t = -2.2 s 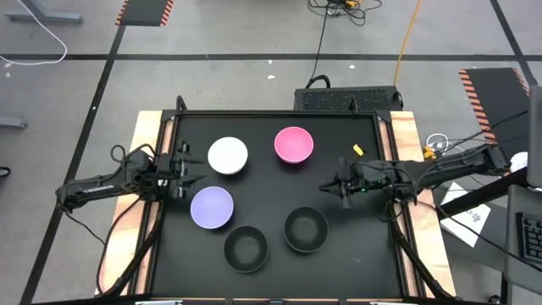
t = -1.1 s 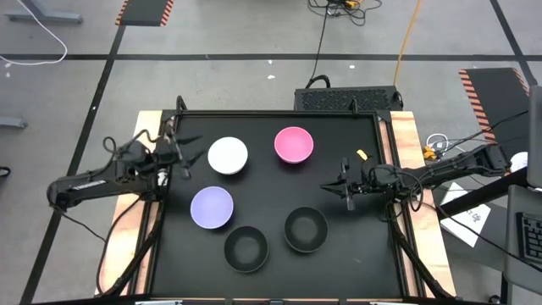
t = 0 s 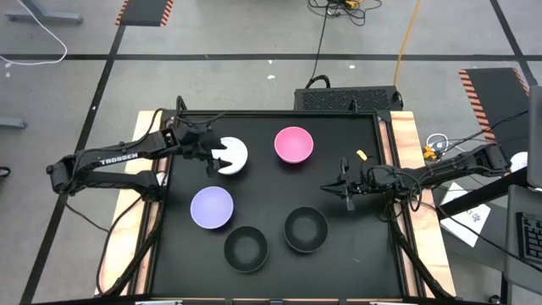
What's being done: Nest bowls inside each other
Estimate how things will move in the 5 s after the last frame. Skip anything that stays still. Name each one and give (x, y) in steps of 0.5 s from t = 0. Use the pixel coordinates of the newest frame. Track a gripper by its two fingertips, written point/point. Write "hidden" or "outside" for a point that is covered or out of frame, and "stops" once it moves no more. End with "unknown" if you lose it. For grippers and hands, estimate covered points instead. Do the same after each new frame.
white bowl: (228, 156) (228, 156) (228, 155) (227, 153) (232, 150) (240, 148) (257, 160) (272, 176) (283, 190) (295, 202) (300, 210)
left gripper: (227, 147)/(232, 164) (226, 153)/(231, 168) (226, 157)/(230, 171) (228, 161)/(230, 169) (234, 163)/(236, 166) (242, 161)/(245, 164) (254, 177)/(256, 180) (267, 194)/(269, 197) (278, 207)/(279, 210) (288, 219)/(288, 223) (296, 227)/(296, 231)
right gripper: (320, 186)/(320, 189) (320, 188)/(320, 190) (320, 190)/(320, 192) (321, 192)/(321, 195) (321, 193)/(321, 196) (320, 193)/(320, 196) (320, 193)/(320, 196) (329, 185)/(329, 188) stops

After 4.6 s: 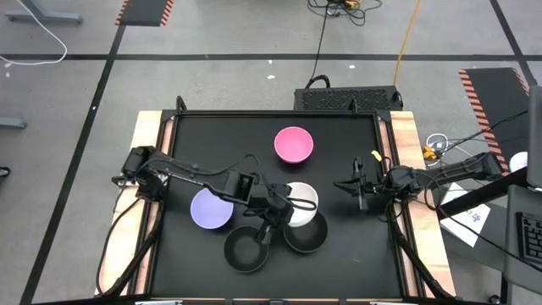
white bowl: (297, 204) (301, 211) (302, 215) (302, 217) (301, 218) (300, 212) (298, 207) stops
black bowl: (306, 230) (306, 230) (305, 229) (303, 227) (302, 224) (301, 219) (299, 213) stops
left gripper: (290, 222)/(290, 225) (298, 229)/(298, 232) (302, 233)/(302, 236) (304, 235)/(304, 238) (306, 235)/(306, 238) (306, 229)/(306, 232) (306, 222)/(306, 226) stops

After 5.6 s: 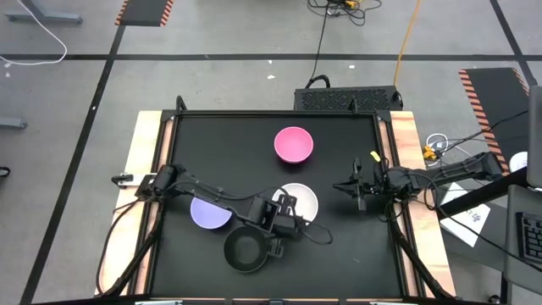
left gripper: (303, 222)/(303, 225) (307, 218)/(307, 221) (307, 218)/(307, 221) (307, 213)/(307, 216) (307, 213)/(307, 217) (308, 213)/(308, 216) (309, 210)/(309, 217) (308, 208)/(307, 219) (308, 205)/(306, 220) (308, 205)/(305, 220) (306, 201)/(303, 217)

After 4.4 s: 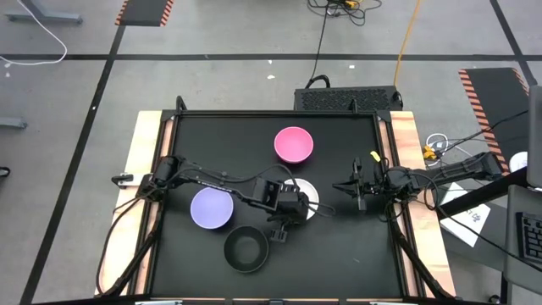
left gripper: (308, 205)/(305, 220) (308, 204)/(305, 220) (299, 187)/(294, 202) (280, 188)/(278, 197) (246, 175)/(245, 183) (234, 175)/(233, 183) (224, 174)/(223, 182) (221, 173)/(221, 180) (221, 175)/(220, 182) stops
right gripper: (332, 184)/(332, 186) (332, 184)/(332, 186) (332, 184)/(332, 186) (332, 184)/(332, 186) (332, 183)/(332, 186) (332, 183)/(332, 186) (331, 180)/(331, 183) (329, 166)/(329, 169) (325, 149)/(326, 152) (319, 140)/(324, 144) (314, 130)/(322, 136)

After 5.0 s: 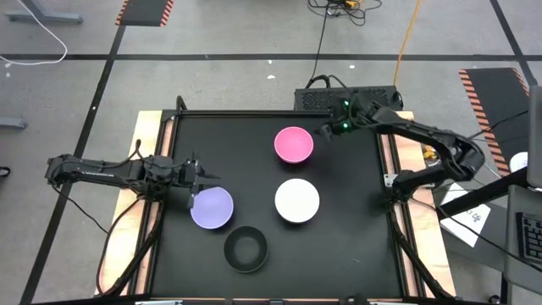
pink bowl: (294, 145) (294, 145) (294, 145) (294, 146) (295, 147) (295, 146) (290, 139) (289, 158) (287, 176) (292, 186) (296, 197)
right gripper: (314, 130)/(322, 136) (311, 130)/(316, 138) (307, 131)/(312, 141) (306, 132)/(309, 141) (306, 133)/(306, 141) (305, 131)/(303, 139) (303, 125)/(299, 132) (300, 141)/(297, 150) (298, 158)/(295, 168) (300, 169)/(297, 180) (302, 179)/(299, 190)

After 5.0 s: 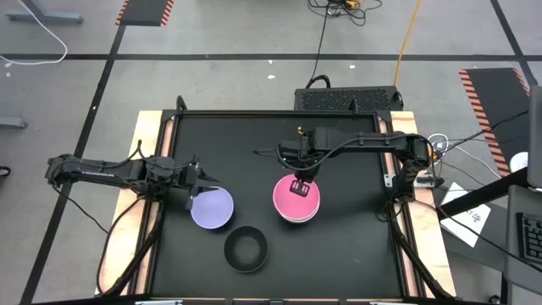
white bowl: (297, 201) (297, 201) (296, 201) (292, 202) (289, 205) (288, 207) (288, 208) (288, 208) (288, 205) stops
black bowl: (297, 203) (297, 203) (296, 203) (292, 205) (289, 207) (288, 209) (288, 210) (288, 210) (288, 208) stops
pink bowl: (296, 197) (296, 197) (296, 198) (292, 201) (289, 202) (288, 204) (288, 205) (288, 204) stops

